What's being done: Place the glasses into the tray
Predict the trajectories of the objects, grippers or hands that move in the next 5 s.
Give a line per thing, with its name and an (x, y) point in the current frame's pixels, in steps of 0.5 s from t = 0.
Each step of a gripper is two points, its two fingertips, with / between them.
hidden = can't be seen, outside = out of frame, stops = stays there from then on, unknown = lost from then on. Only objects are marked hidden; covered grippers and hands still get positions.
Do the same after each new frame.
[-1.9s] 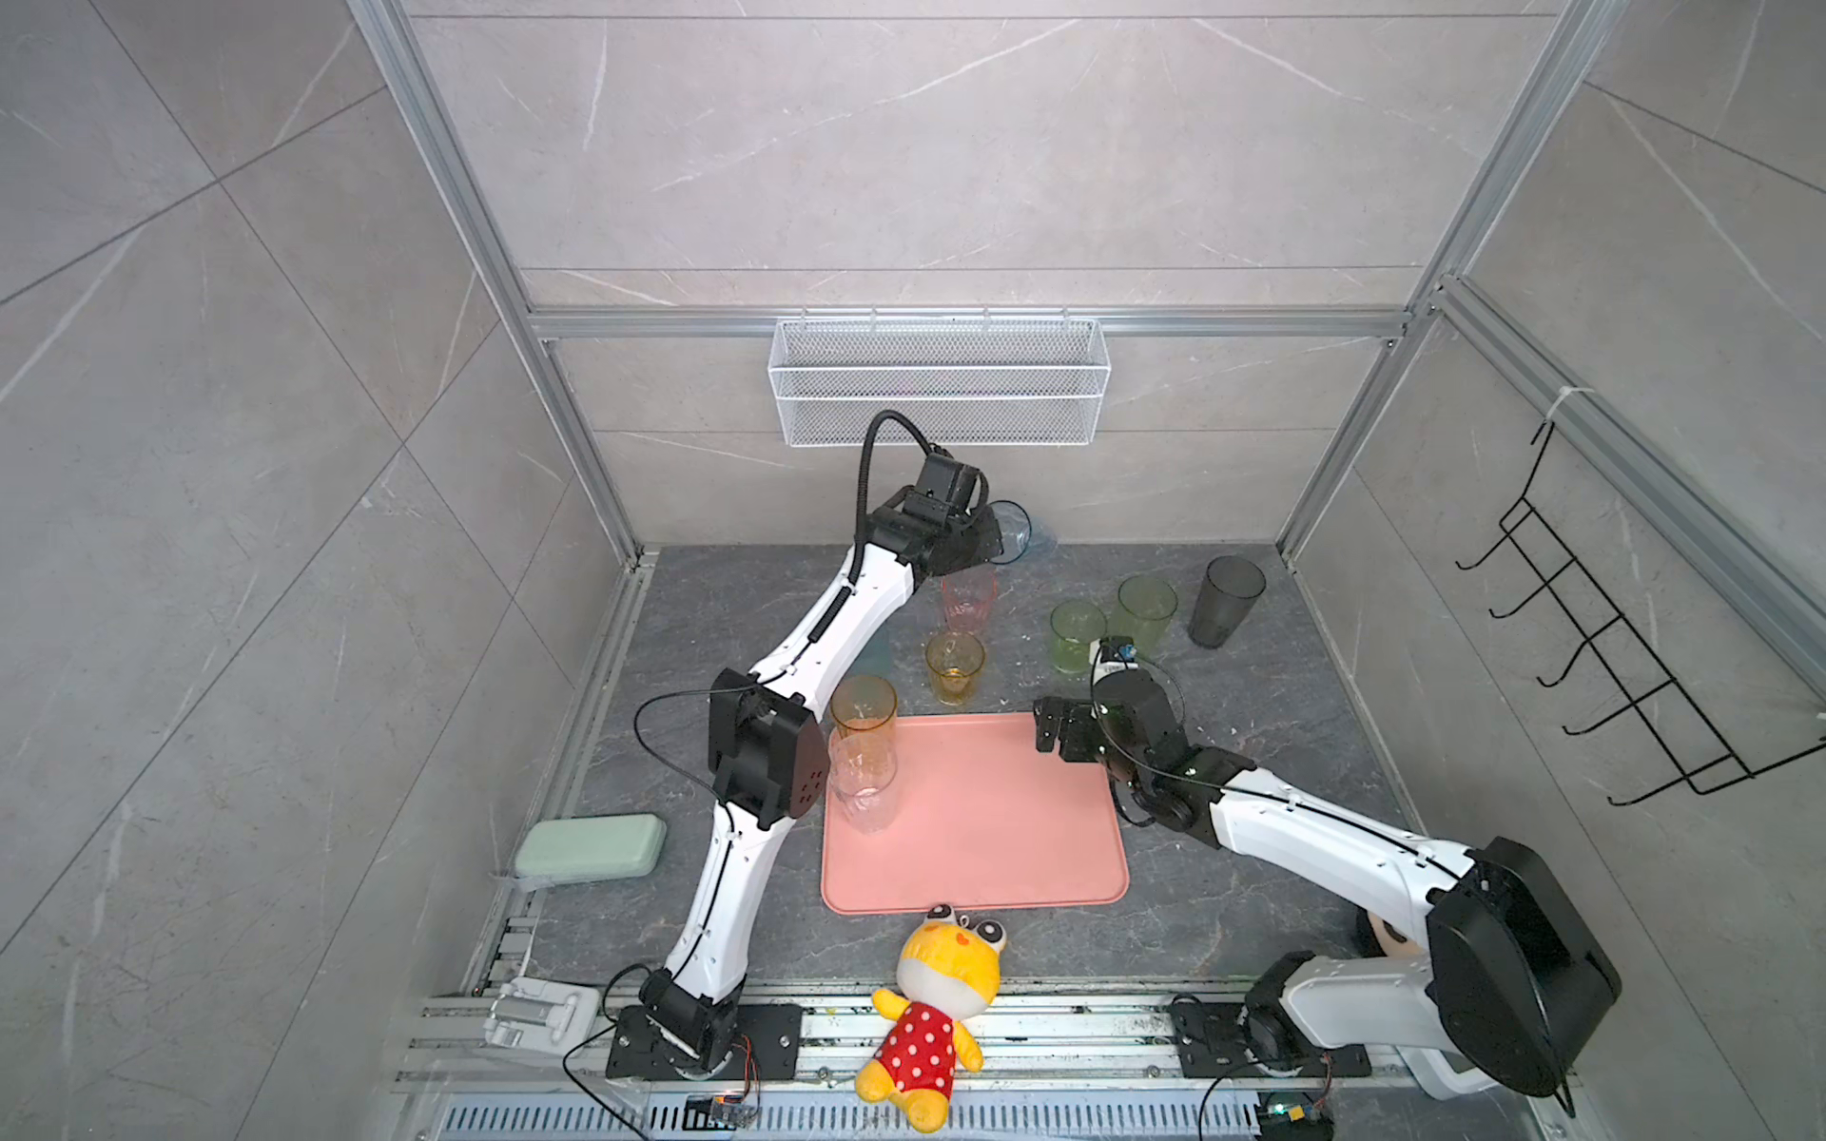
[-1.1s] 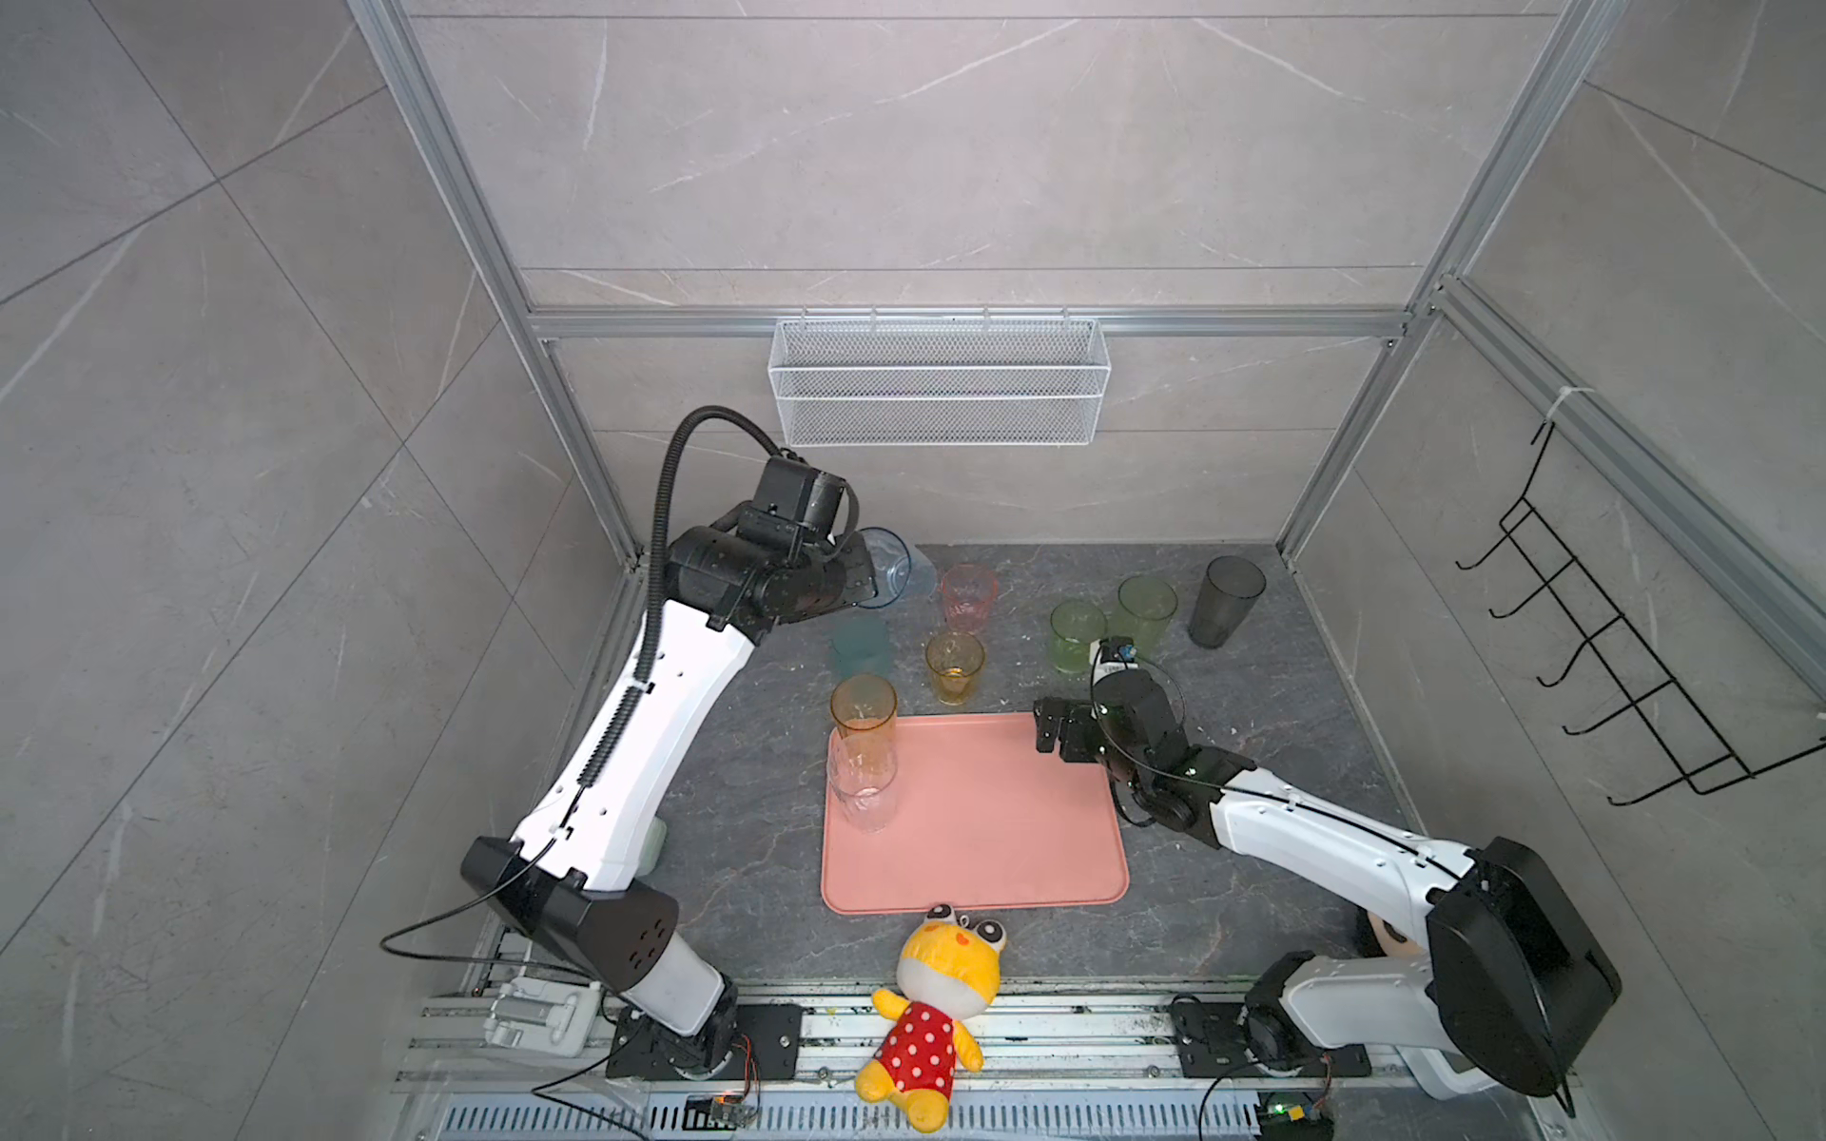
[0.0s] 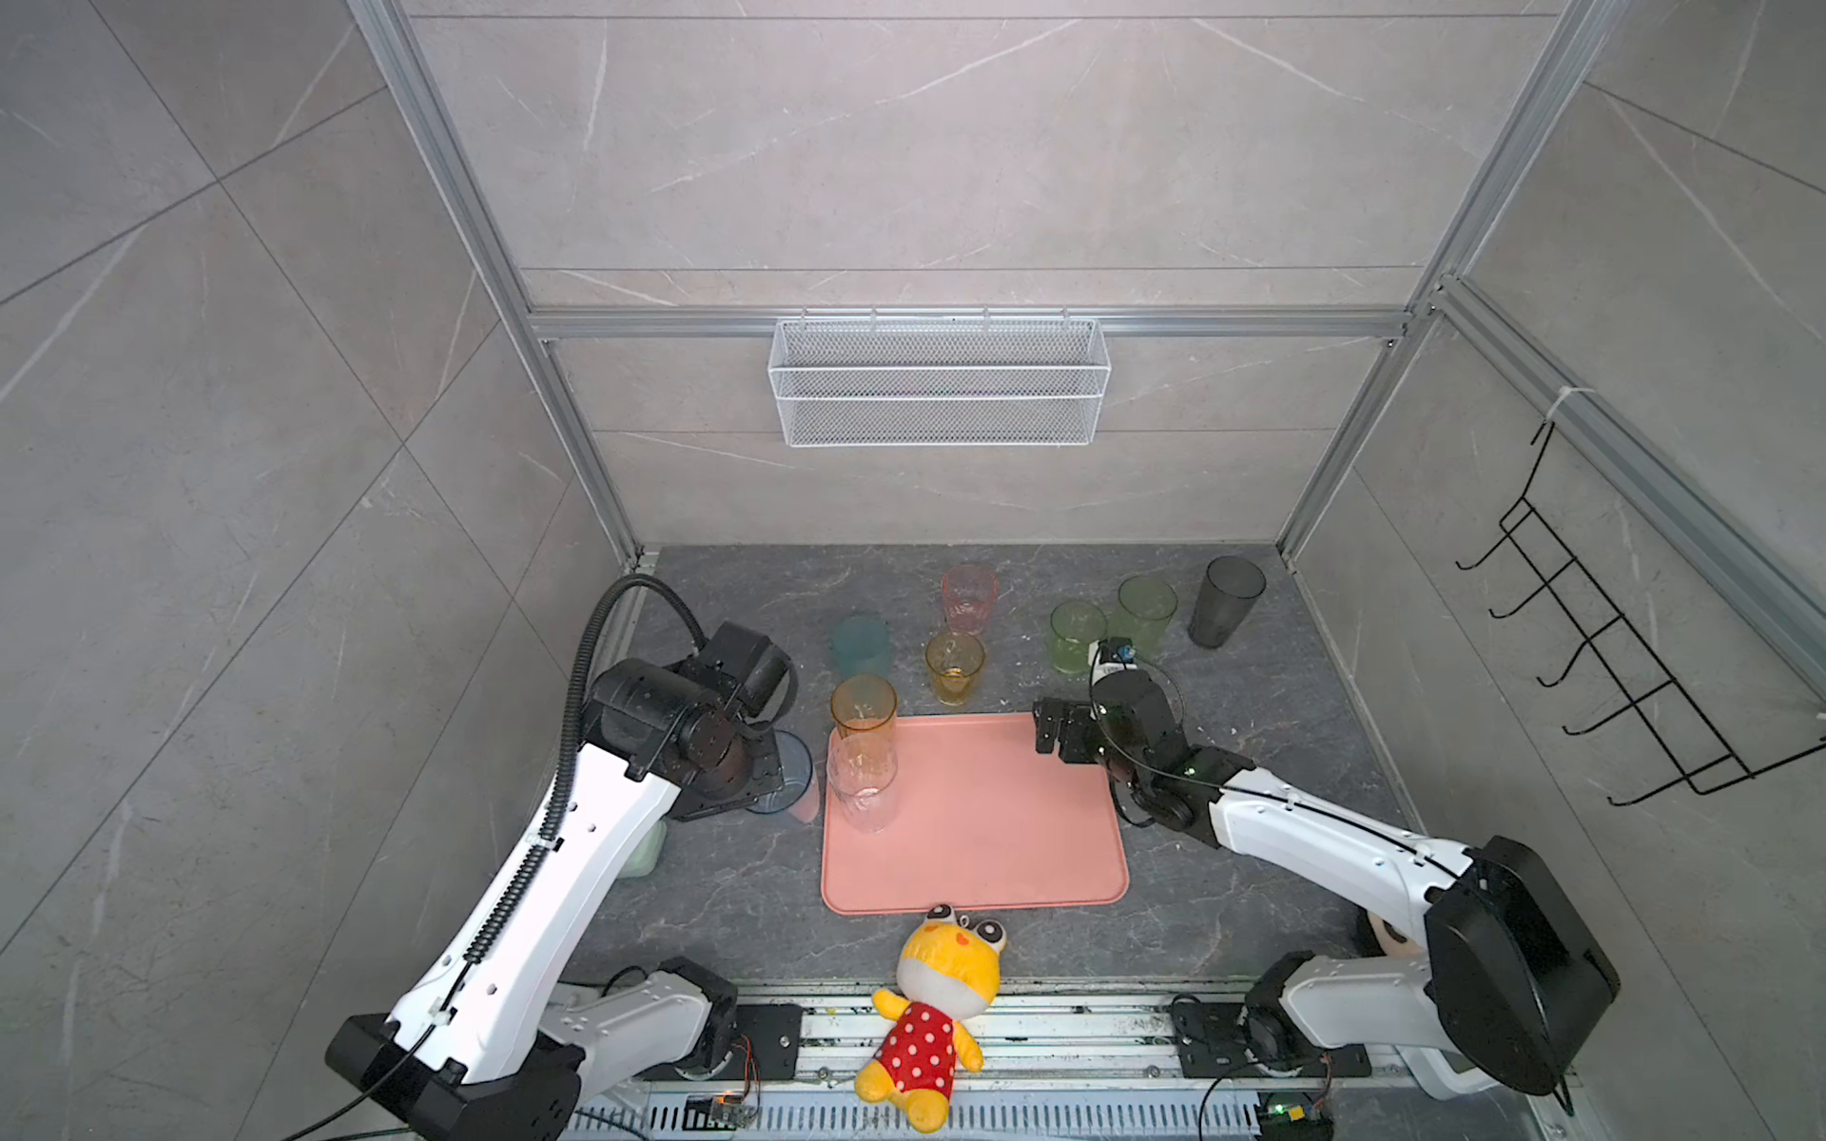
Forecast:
blue transparent glass: (782, 776) (790, 841) (842, 856) (858, 854) stops
robot's left gripper: (735, 790)/(741, 788) (751, 856)/(757, 855) (799, 857)/(805, 857) (823, 855)/(828, 855) (828, 855)/(833, 855) (828, 851)/(835, 851) (819, 845)/(843, 844) (800, 816)/(855, 814) (736, 770)/(825, 766) (700, 755)/(790, 753) (682, 757)/(774, 753)
robot's right gripper: (1034, 708)/(1100, 709) (1034, 706)/(1099, 707) (1033, 707)/(1099, 708) (1032, 707)/(1097, 708) (1031, 706)/(1096, 707) (1029, 709)/(1095, 710) (1029, 708)/(1094, 708) (1030, 706)/(1095, 707) (1041, 693)/(1109, 692) (1055, 616)/(1131, 619) (1093, 595)/(1171, 604)

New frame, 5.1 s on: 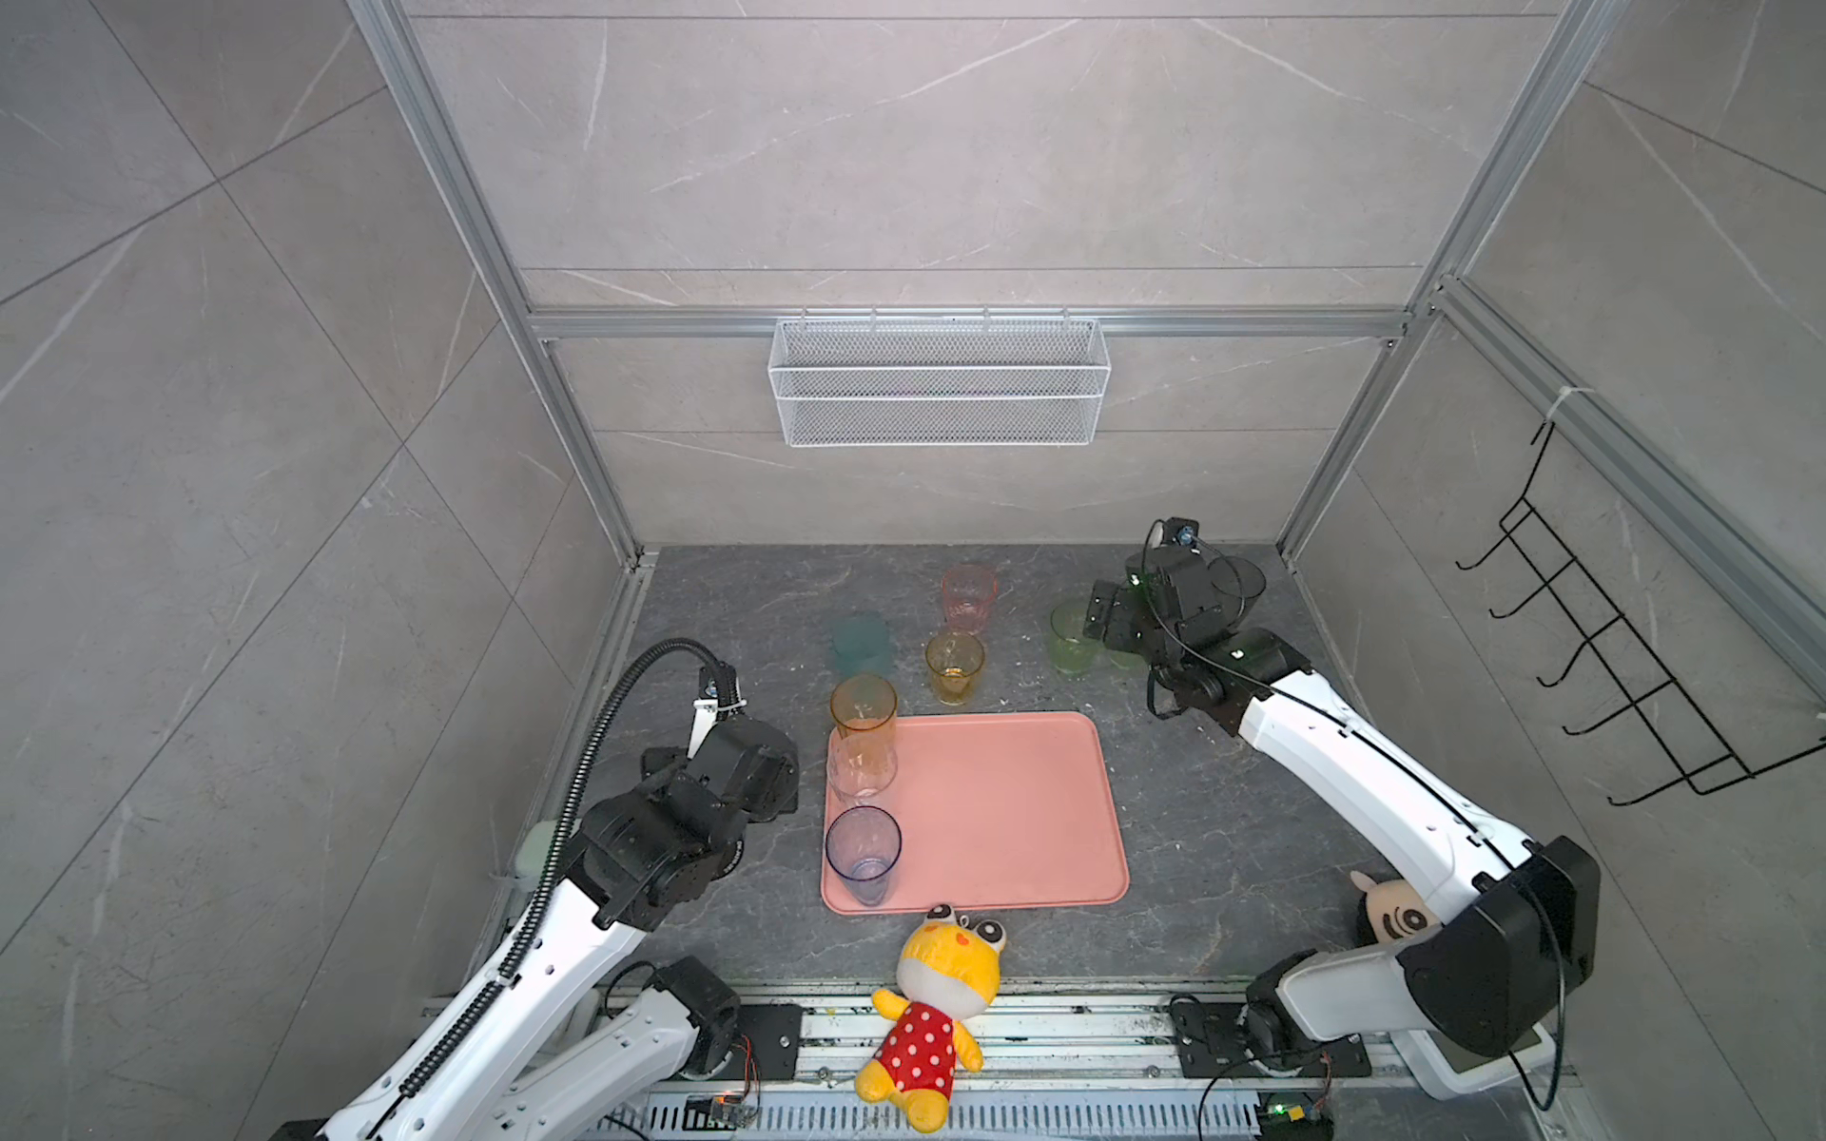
robot's right gripper: (1101, 595)/(1178, 607) (1141, 597)/(1211, 624) (1152, 590)/(1214, 623) (1153, 590)/(1210, 624) (1152, 593)/(1201, 623) (1149, 600)/(1187, 624) (1149, 601)/(1177, 617) (1157, 606)/(1172, 614) (1169, 619)/(1173, 621) (1206, 604)/(1209, 606) (1205, 630)/(1208, 631)

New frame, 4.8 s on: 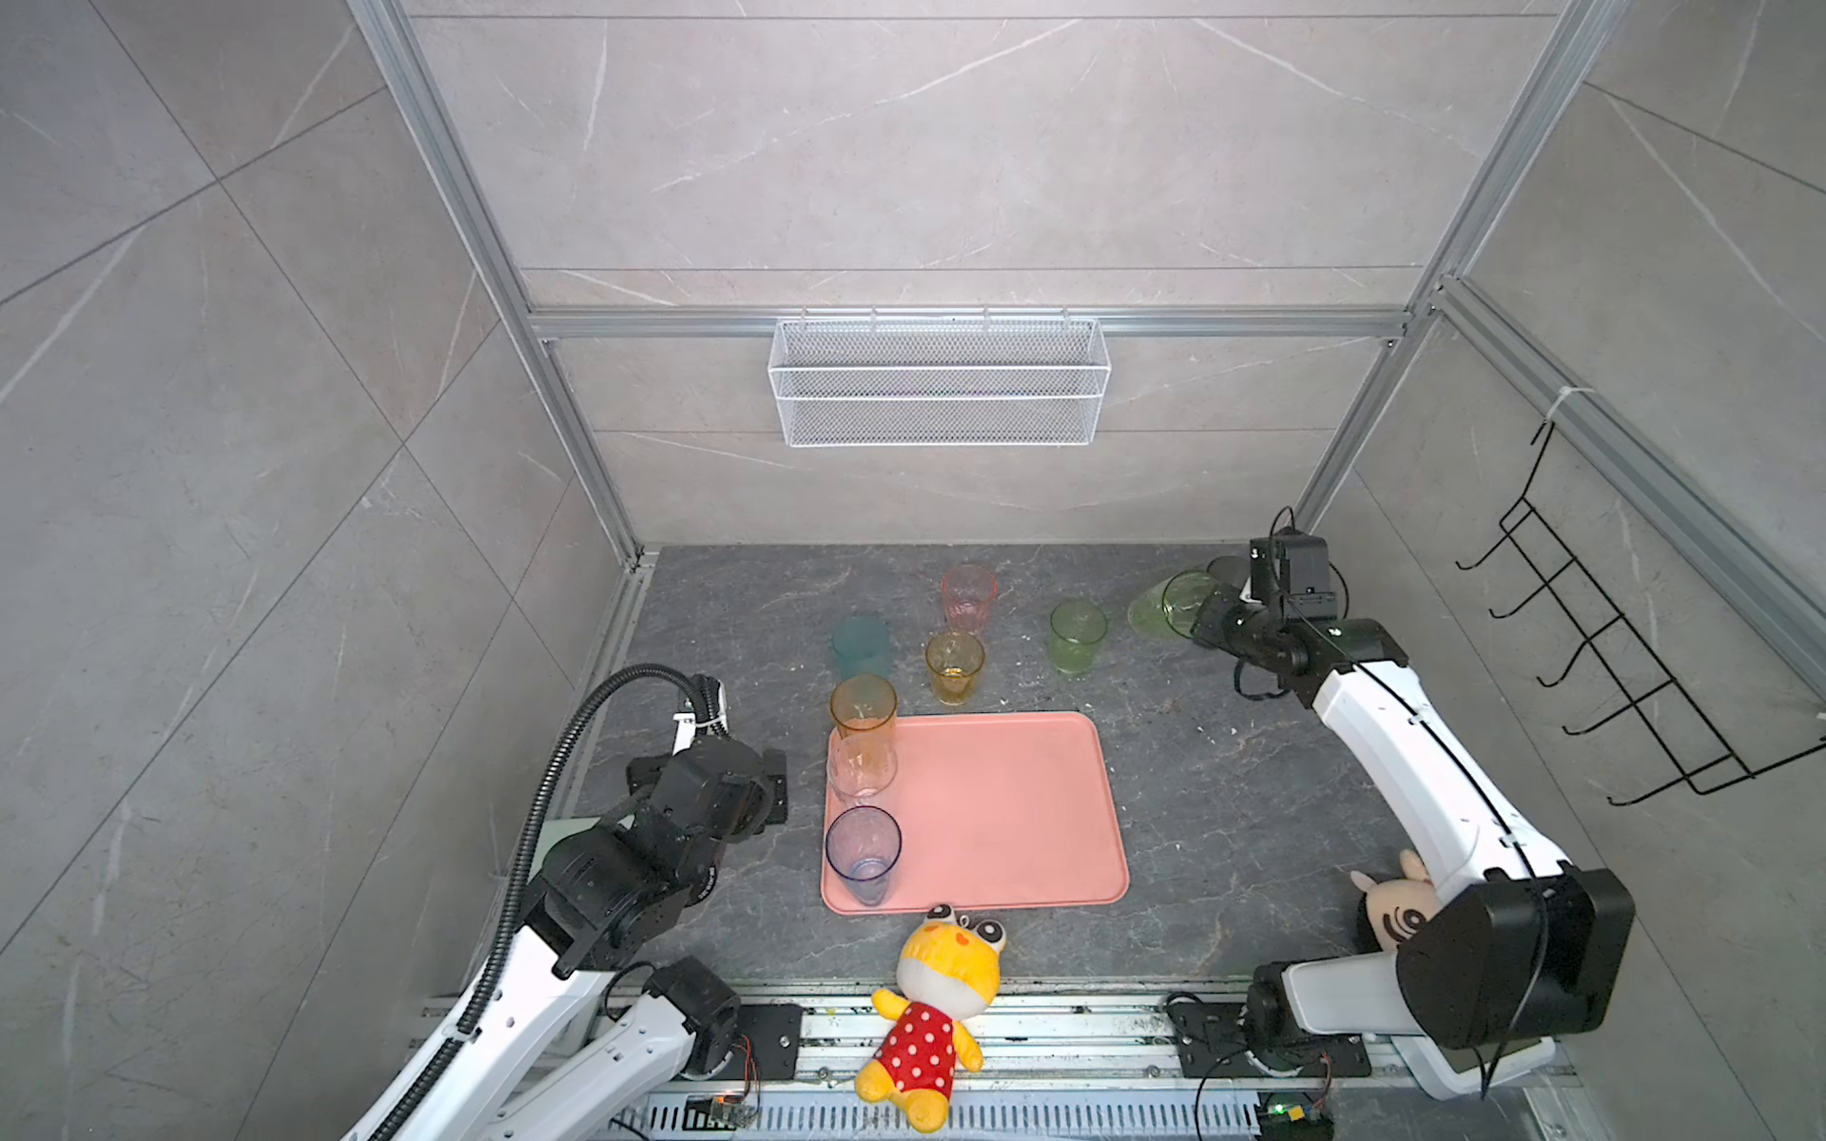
tall yellow-green glass: (1176, 605) (1113, 659) (1043, 690) (999, 709) (987, 716) stops
robot's right gripper: (1214, 614)/(1218, 616) (1152, 661)/(1156, 661) (1066, 686)/(1070, 686) (1027, 699)/(1031, 699) (1015, 706)/(1018, 705) (1009, 706)/(1013, 705) (1003, 704)/(1008, 703) (994, 699)/(1011, 696) (977, 686)/(1012, 680) (953, 628)/(995, 622) (901, 610)/(944, 604)

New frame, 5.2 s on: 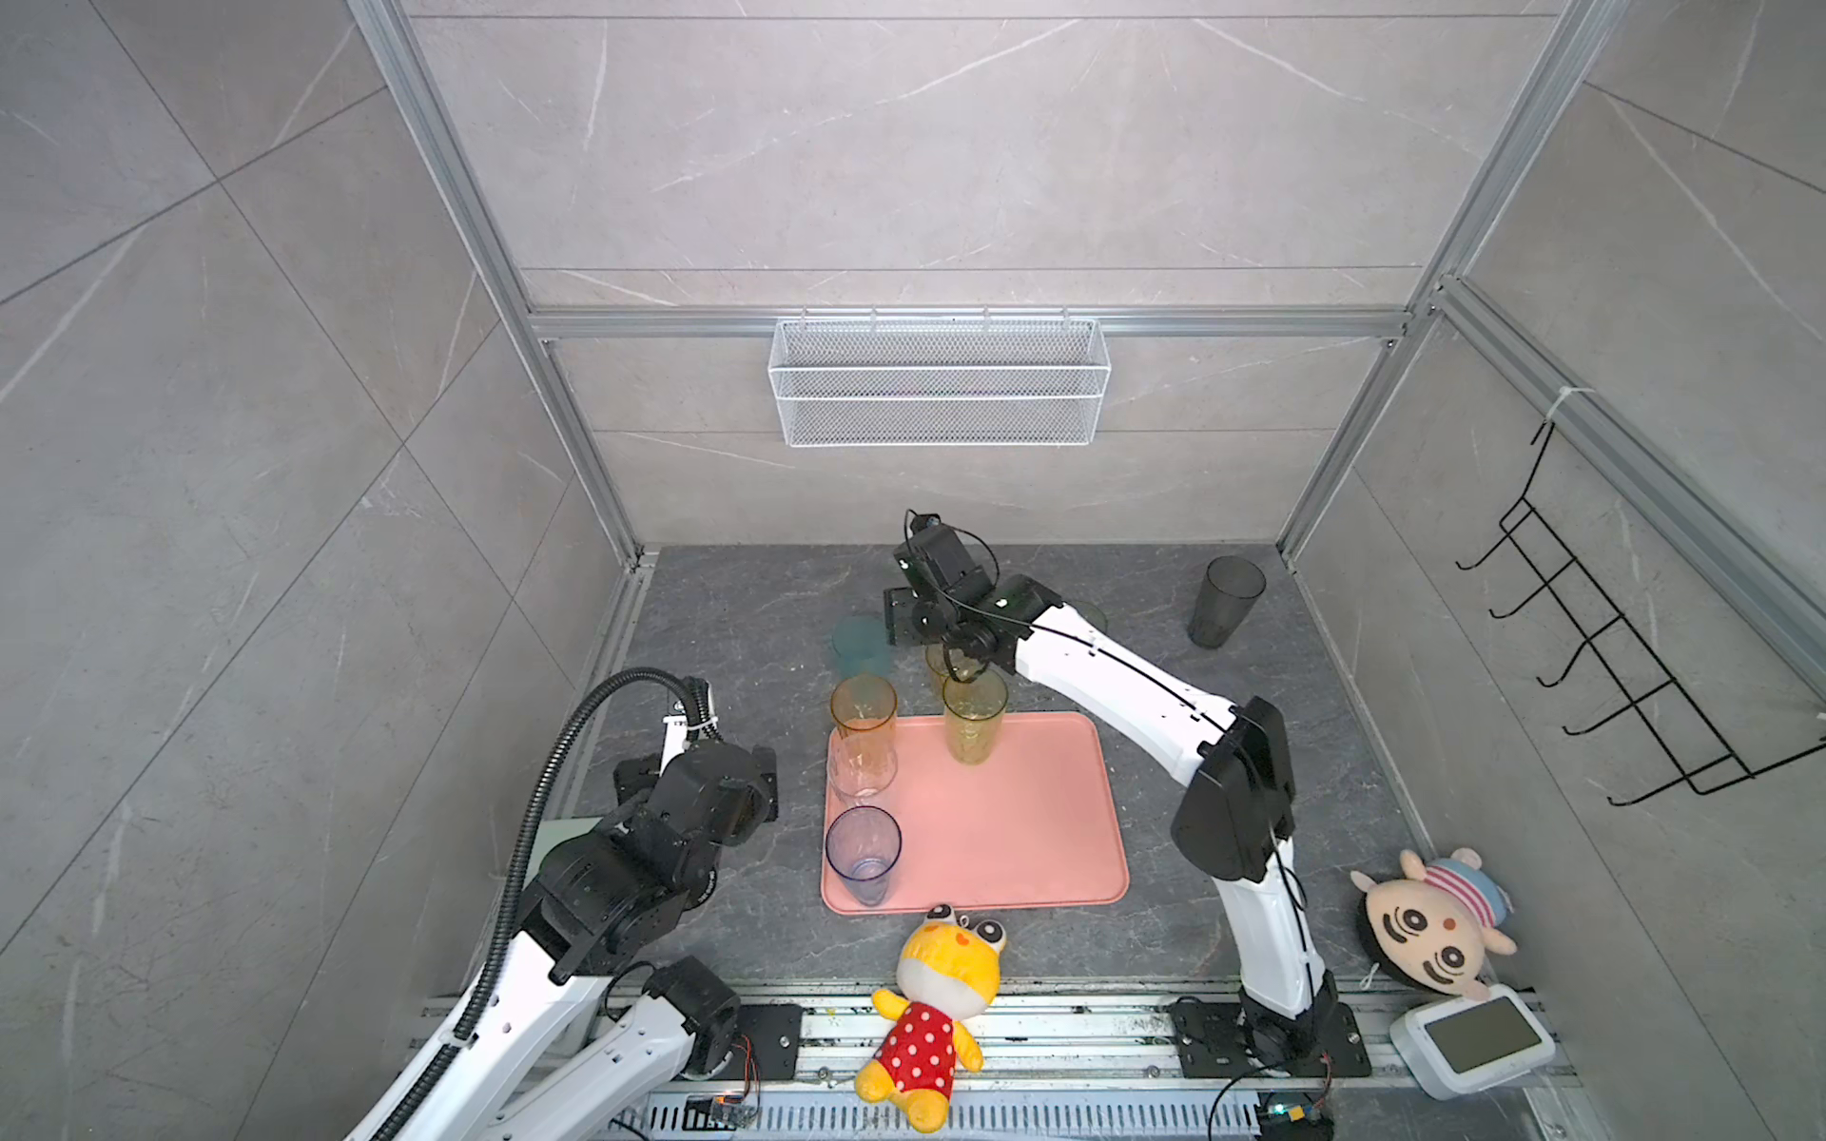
teal frosted glass: (859, 650) (859, 650) (859, 650) (859, 650) (858, 650) (853, 644) (858, 635) (877, 604) (923, 620) (974, 648) (1010, 707)
robot's right gripper: (887, 610)/(930, 605) (858, 596)/(900, 592) (859, 622)/(899, 618) (864, 627)/(898, 626) (874, 631)/(888, 631) (880, 631)/(883, 631) (884, 626)/(886, 626) (905, 580)/(908, 580) (963, 600)/(966, 600) (1018, 620)/(1021, 620) (1055, 690)/(1058, 690)

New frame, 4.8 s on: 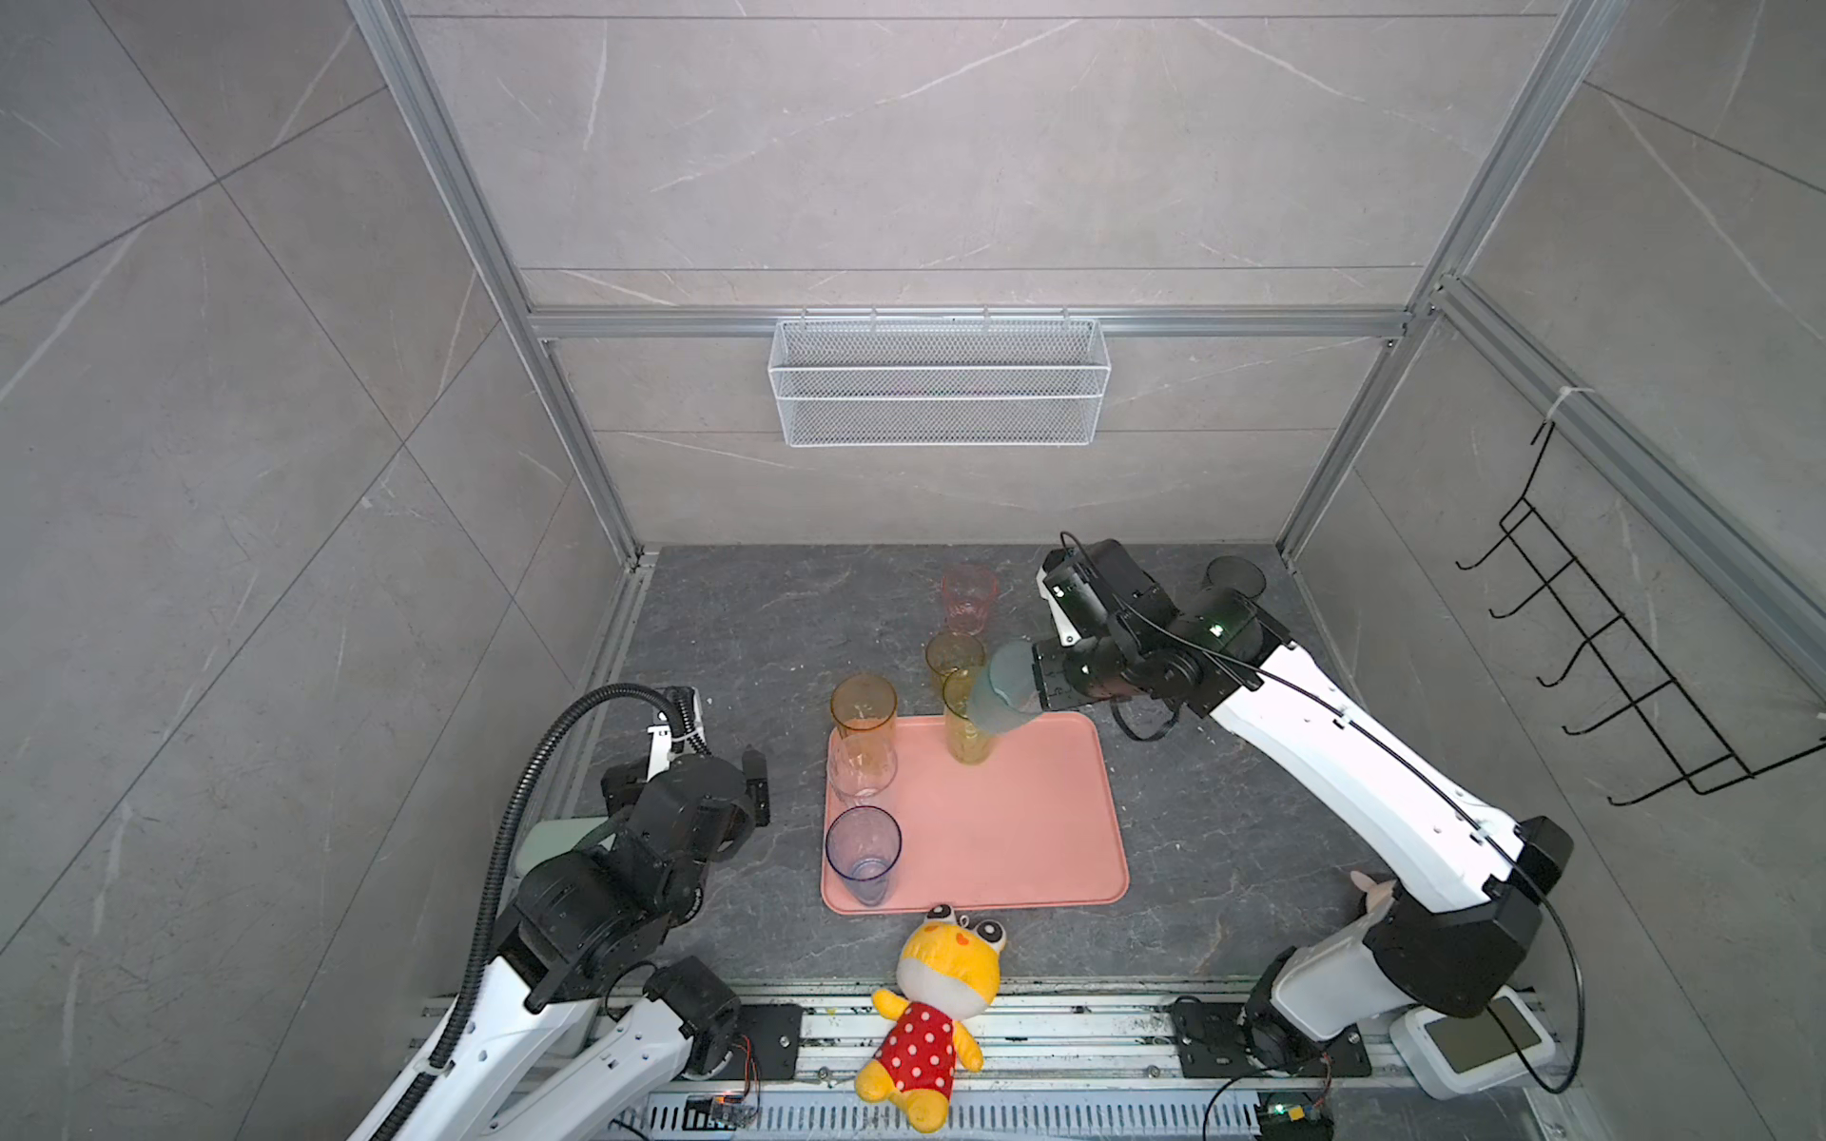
teal frosted glass: (1007, 685) (1016, 750) (1004, 779) (990, 784) stops
robot's right gripper: (1046, 672)/(1049, 671) (1049, 732)/(1052, 731) (1035, 763)/(1037, 762) (1020, 769)/(1023, 768) (1014, 774)/(1016, 773) (1009, 775)/(1012, 775) (1006, 770)/(1008, 770) (998, 767)/(1012, 763) (993, 768)/(1014, 762) (1002, 735)/(1037, 727) (1050, 647)/(1129, 641)

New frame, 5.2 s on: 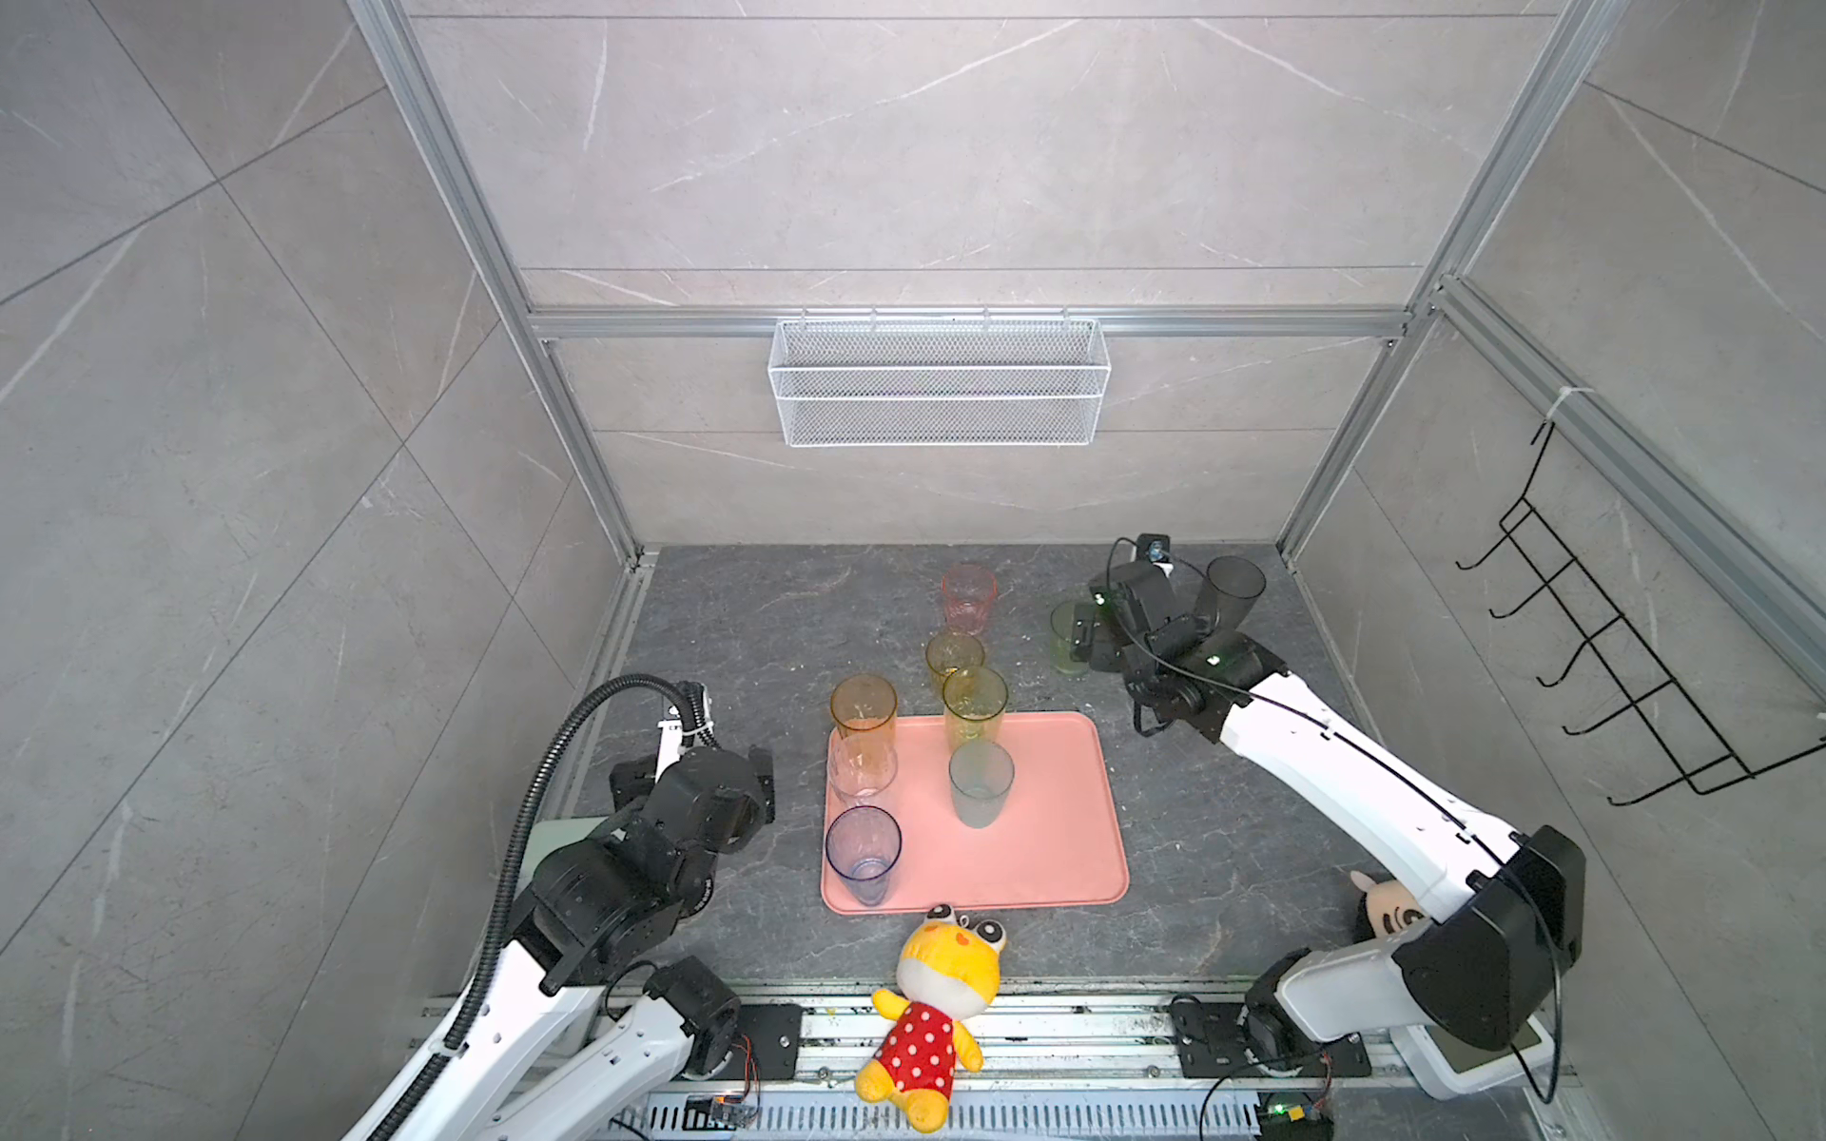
robot's right gripper: (1090, 618)/(1171, 623) (1139, 595)/(1210, 615) (1197, 587)/(1260, 622) (1230, 580)/(1287, 622) (1237, 581)/(1286, 624) (1235, 575)/(1281, 618) (1235, 579)/(1276, 618) (1232, 584)/(1268, 619) (1233, 589)/(1262, 617) (1232, 605)/(1248, 621) (1234, 612)/(1238, 615)

